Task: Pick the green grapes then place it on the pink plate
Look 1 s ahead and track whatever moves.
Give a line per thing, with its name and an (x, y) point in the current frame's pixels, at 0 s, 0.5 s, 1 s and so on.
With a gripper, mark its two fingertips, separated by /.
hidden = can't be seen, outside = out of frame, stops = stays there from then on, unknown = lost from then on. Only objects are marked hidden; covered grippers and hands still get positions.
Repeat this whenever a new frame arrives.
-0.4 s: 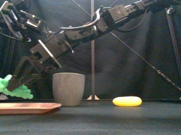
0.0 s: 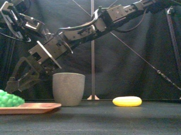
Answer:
right gripper: (7, 92)/(20, 90) (26, 73)/(34, 76) (63, 55)/(67, 62)

